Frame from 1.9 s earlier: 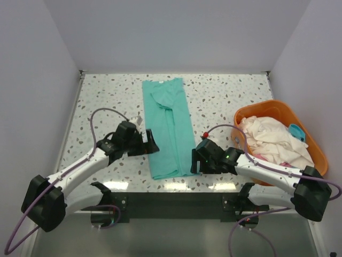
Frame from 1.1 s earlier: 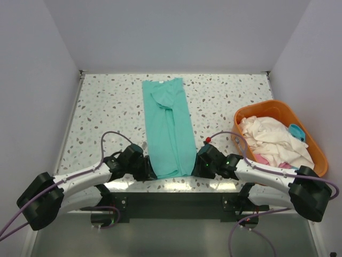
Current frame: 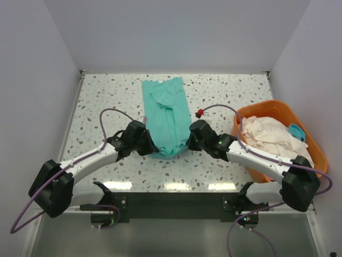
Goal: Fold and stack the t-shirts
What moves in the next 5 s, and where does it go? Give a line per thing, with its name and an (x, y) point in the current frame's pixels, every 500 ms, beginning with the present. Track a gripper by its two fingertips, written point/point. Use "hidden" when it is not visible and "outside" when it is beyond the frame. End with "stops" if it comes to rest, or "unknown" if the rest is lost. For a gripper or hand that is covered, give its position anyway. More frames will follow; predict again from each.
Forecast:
teal t-shirt: (167, 117) (168, 112) (167, 110) (167, 110) (167, 110) (167, 109) (167, 111) (170, 120) (175, 132) (176, 127) (174, 119)
robot's left gripper: (158, 151)/(158, 151) (155, 124)/(155, 124) (153, 118)/(153, 118) (148, 118)/(155, 114) (140, 120)/(155, 114) (143, 144)/(155, 140) (149, 141)/(154, 139) (153, 148)/(153, 148) (158, 152)/(158, 152) (154, 130)/(154, 130) (152, 111)/(152, 111)
robot's right gripper: (188, 143)/(188, 143) (185, 114)/(185, 114) (181, 110)/(181, 110) (179, 108)/(182, 108) (179, 111)/(195, 114) (189, 130)/(203, 133) (192, 132)/(197, 133) (196, 141)/(196, 141) (206, 148)/(206, 148) (200, 118)/(200, 118) (198, 103)/(198, 103)

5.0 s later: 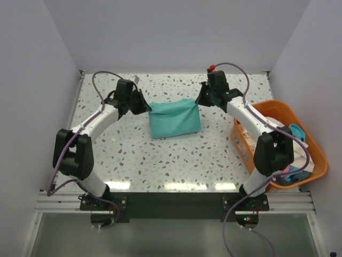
teal t-shirt: (174, 119) (172, 110) (170, 109) (170, 109) (171, 115) (172, 128) (172, 128) (169, 126) (142, 115) (113, 102) (101, 97)
robot's left gripper: (151, 109)/(151, 109) (155, 95)/(155, 95) (149, 95)/(162, 90) (154, 96)/(168, 93) (157, 121)/(169, 117) (145, 132)/(160, 129) (146, 120)/(160, 120) (155, 114)/(156, 114) (122, 103)/(122, 103) (93, 92)/(93, 92) (77, 83)/(80, 83)
robot's right gripper: (197, 101)/(197, 101) (193, 95)/(193, 95) (184, 90)/(197, 93) (176, 94)/(189, 98) (170, 115)/(182, 120) (174, 129)/(187, 130) (191, 133)/(205, 133) (198, 136)/(215, 136) (204, 135)/(222, 135) (206, 132)/(224, 132) (206, 129)/(224, 130)

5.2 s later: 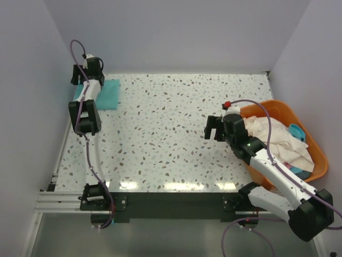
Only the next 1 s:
robot's left gripper: (71, 81)/(83, 82) (102, 48)/(123, 45) (135, 134)/(154, 133)
robot's right gripper: (205, 130)/(223, 130) (208, 128)/(226, 130) (213, 130)/(230, 133)

